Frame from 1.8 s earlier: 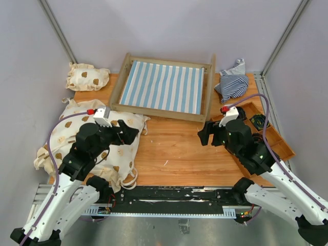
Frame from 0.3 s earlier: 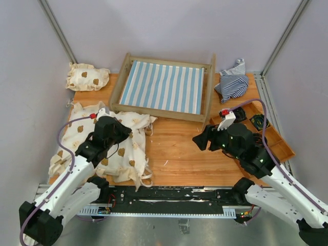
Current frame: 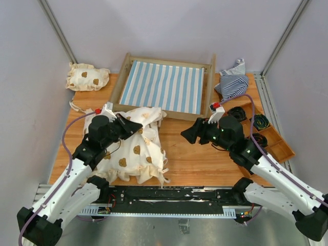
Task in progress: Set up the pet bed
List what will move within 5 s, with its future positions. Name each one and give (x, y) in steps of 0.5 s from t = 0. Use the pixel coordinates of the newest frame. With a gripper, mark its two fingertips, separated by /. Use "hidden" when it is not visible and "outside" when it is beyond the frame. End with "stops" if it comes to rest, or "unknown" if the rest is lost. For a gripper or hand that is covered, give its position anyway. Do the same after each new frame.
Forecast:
large bear-print cushion: (126, 145) (135, 146) (137, 145) (153, 148) (159, 150) (164, 151) (169, 151) (174, 151) (175, 152) (179, 151) (184, 154)
robot's left gripper: (142, 125)/(142, 125) (151, 127)/(151, 127) (147, 125)/(154, 121) (120, 89)/(135, 81) (110, 91)/(119, 88) (115, 107)/(117, 106) (105, 105)/(118, 99) (135, 138)/(148, 135) (146, 150)/(146, 150) (139, 126)/(143, 125) (136, 151)/(148, 146)
robot's right gripper: (182, 133)/(191, 131) (163, 141)/(173, 139) (168, 141)/(168, 141) (192, 143)/(192, 143) (198, 145)/(199, 145) (200, 147)/(200, 146) (204, 141)/(204, 141) (205, 138)/(205, 138) (206, 141)/(206, 141) (209, 135)/(209, 135) (215, 141)/(215, 141)

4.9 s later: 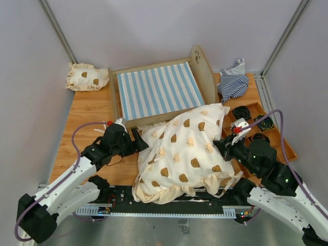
large bear-print cushion: (184, 154) (182, 155) (179, 135) (175, 111) (169, 95) (164, 81) (162, 85) (162, 87) (162, 88) (162, 90) (162, 94)
robot's left gripper: (135, 150)/(148, 145) (146, 154)/(147, 153) (138, 116)/(138, 116) (130, 110)/(130, 110) (115, 82)/(115, 82) (118, 81)/(118, 81) (121, 74)/(121, 74) (121, 76)/(125, 75) (106, 90)/(120, 86) (112, 102)/(117, 101) (113, 110)/(121, 108)
robot's right gripper: (214, 141)/(215, 140) (215, 142)/(215, 142) (228, 119)/(229, 119) (212, 100)/(212, 100) (212, 67)/(212, 67) (204, 64)/(204, 63) (196, 66)/(196, 66) (193, 64)/(203, 61) (206, 79)/(219, 75) (213, 88)/(215, 87) (215, 94)/(221, 93)

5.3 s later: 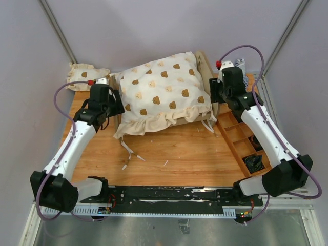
robot's left gripper: (109, 110)/(122, 107) (106, 118)/(121, 115) (81, 106)/(98, 99) (68, 110)/(85, 103) (75, 115)/(92, 108) (100, 125)/(114, 120) (116, 131)/(129, 127) (124, 130)/(130, 128) (127, 113)/(127, 113) (127, 98)/(127, 98) (125, 93)/(125, 93)
robot's right gripper: (212, 95)/(223, 94) (168, 130)/(175, 126) (133, 143)/(137, 140) (126, 149)/(130, 146) (127, 150)/(129, 149) (135, 140)/(135, 140) (141, 134)/(141, 134) (142, 135)/(142, 135) (137, 132)/(137, 132) (127, 118)/(127, 118) (118, 112)/(118, 112)

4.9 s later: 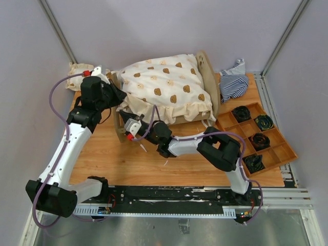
robot's left gripper: (125, 93)/(125, 93) (122, 94)/(122, 94) (117, 94)/(118, 94) (117, 92)/(117, 92) (117, 93)/(117, 93) (116, 93)/(116, 93) (117, 100)/(117, 100) (117, 105)/(117, 105) (117, 111)/(117, 111) stops
robot's right gripper: (119, 112)/(119, 111) (118, 110)/(118, 110) (124, 106)/(124, 105) (121, 102)/(121, 102) (117, 110)/(117, 109) (115, 106)/(115, 106) (126, 123)/(131, 119) (129, 138)/(134, 132) (122, 142)/(128, 136) (121, 136)/(125, 131) (127, 137)/(132, 133)

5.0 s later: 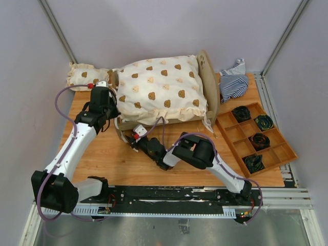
robot's left gripper: (116, 110)/(116, 110) (117, 111)/(117, 111) (117, 111)/(117, 111) (115, 112)/(116, 111) (109, 121)/(121, 116) (117, 137)/(127, 131) (127, 140)/(128, 139) (121, 137)/(121, 137) (121, 139)/(121, 139) (115, 138)/(123, 133) (116, 127)/(123, 124)
robot's right gripper: (126, 136)/(131, 131) (119, 131)/(124, 127) (121, 128)/(123, 127) (132, 136)/(132, 136) (131, 146)/(131, 146) (131, 151)/(131, 150) (126, 150)/(126, 149) (133, 151)/(137, 144) (135, 151)/(138, 146) (139, 139)/(139, 138) (127, 129)/(127, 129)

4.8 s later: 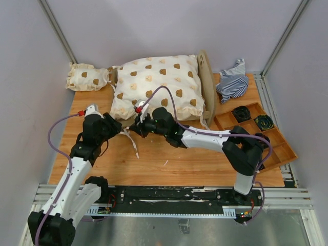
robot's left gripper: (113, 127)/(120, 123) (117, 126)/(123, 125) (122, 124)/(129, 127) (123, 123)/(129, 126) (126, 122)/(126, 122) (128, 127)/(128, 127) (127, 126)/(127, 126) (127, 125)/(127, 125) (115, 121)/(120, 119) (110, 123)/(115, 121) (113, 125)/(113, 125)
robot's right gripper: (129, 128)/(130, 128) (132, 127)/(132, 127) (129, 124)/(129, 124) (128, 124)/(128, 124) (130, 127)/(134, 123) (128, 127)/(131, 120) (128, 131)/(130, 124) (127, 128)/(127, 125) (127, 128)/(127, 128) (125, 128)/(126, 127) (125, 131)/(125, 131)

